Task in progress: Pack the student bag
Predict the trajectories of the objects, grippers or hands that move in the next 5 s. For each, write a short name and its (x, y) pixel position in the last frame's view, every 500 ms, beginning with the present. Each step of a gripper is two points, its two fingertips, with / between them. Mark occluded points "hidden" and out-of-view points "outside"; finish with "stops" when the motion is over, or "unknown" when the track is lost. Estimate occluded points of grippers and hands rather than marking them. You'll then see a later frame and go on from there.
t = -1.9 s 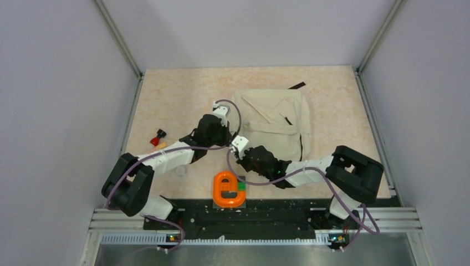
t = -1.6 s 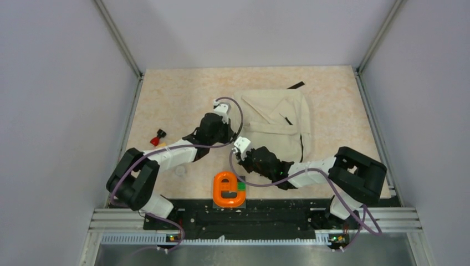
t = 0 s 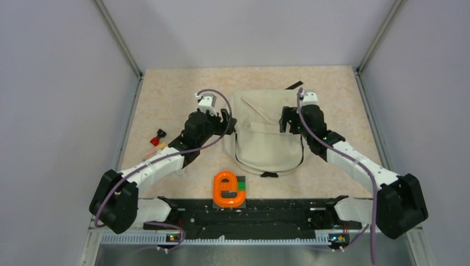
robot's left gripper: (222, 119)/(236, 120) (236, 122)/(248, 123) (237, 125)/(250, 126) (246, 124)/(250, 125) (247, 126)/(250, 127) (242, 129)/(247, 130) (238, 130)/(244, 131) (236, 130)/(242, 131) (237, 135)/(243, 135) (240, 139)/(243, 140) (239, 140)/(242, 141)
robot's right gripper: (280, 121)/(299, 120) (280, 115)/(290, 114) (285, 117)/(288, 117) (280, 118)/(281, 118) (250, 119)/(251, 119) (273, 118)/(285, 113) (279, 122)/(286, 118) (285, 120)/(286, 119) (284, 120)/(284, 120) (258, 121)/(258, 121) (241, 121)/(241, 121)

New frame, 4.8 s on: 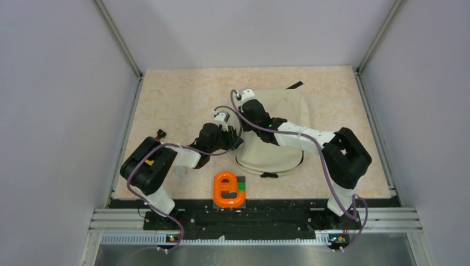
robot's left gripper: (240, 140)/(243, 140) (236, 138)/(242, 140) (231, 128)/(241, 131) (239, 117)/(249, 121) (252, 119)/(262, 128) (256, 119)/(265, 130) (260, 116)/(267, 125) (262, 117)/(262, 117) stops
robot's right gripper: (242, 120)/(243, 120) (238, 122)/(245, 119) (266, 117)/(281, 113) (271, 129)/(273, 129) (271, 131)/(272, 131) (271, 131)/(272, 131) (271, 131)/(272, 131) (275, 139)/(276, 139) (278, 138)/(287, 137) (275, 123)/(288, 118) (282, 115)/(294, 110)

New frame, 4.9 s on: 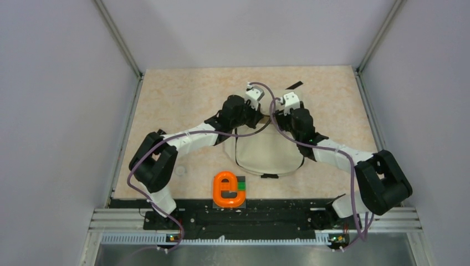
small white stapler: hidden hidden hidden hidden (161, 156) hidden (161, 156) hidden hidden hidden (258, 140)
robot's left gripper: (263, 116)/(263, 116) (262, 114)/(266, 117) (274, 123)/(279, 128) (270, 127)/(274, 131) (245, 119)/(258, 127) (175, 141)/(193, 135) (152, 163)/(167, 151) (159, 161)/(168, 154) (162, 160)/(167, 156) (193, 142)/(198, 140) (256, 146)/(261, 145)
robot's right gripper: (281, 116)/(294, 111) (285, 108)/(285, 108) stops

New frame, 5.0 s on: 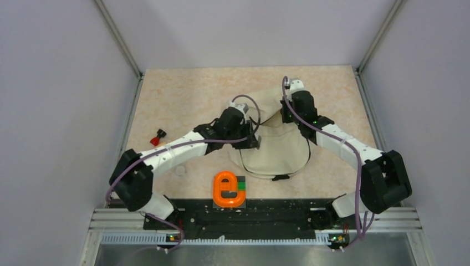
small white stapler: (258, 140) hidden hidden hidden (274, 120) stops
robot's left gripper: (252, 146)/(258, 145) (268, 134)/(274, 134) (269, 119)/(277, 118) (263, 122)/(276, 123) (237, 127)/(251, 128) (184, 166)/(196, 161) (179, 172)/(189, 167) (181, 168)/(189, 164) (184, 169)/(187, 167) (189, 160)/(190, 159) (249, 137)/(251, 137)

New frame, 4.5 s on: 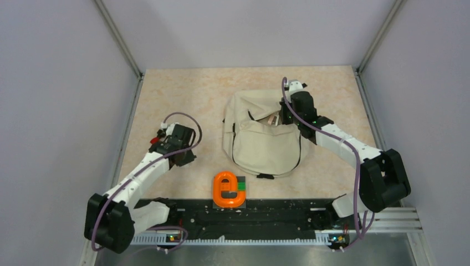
robot's left gripper: (188, 160)/(190, 160) (248, 138)/(249, 137) (277, 126)/(278, 126) (272, 116)/(273, 116) (268, 114)/(275, 117) (259, 117)/(270, 123) (199, 124)/(215, 124) (157, 134)/(171, 126) (153, 129)/(164, 122) (156, 134)/(165, 127) (160, 133)/(164, 130)

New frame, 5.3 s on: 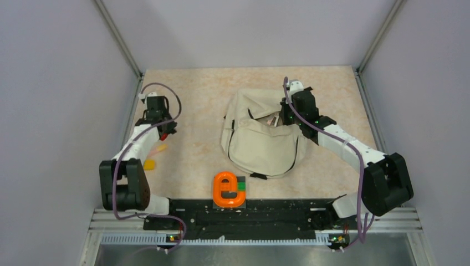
red and black stamp: (167, 134) (238, 141) (264, 135) (274, 129) hidden hidden hidden hidden (264, 118) stops
robot's left gripper: (169, 127)/(173, 125) (244, 134)/(248, 135) (277, 131)/(279, 133) (273, 120)/(275, 123) (271, 113)/(274, 116) (266, 111)/(276, 121) (236, 121)/(253, 128) (166, 152)/(183, 141) (137, 168)/(144, 149) (141, 173)/(146, 156) (144, 167)/(146, 159)

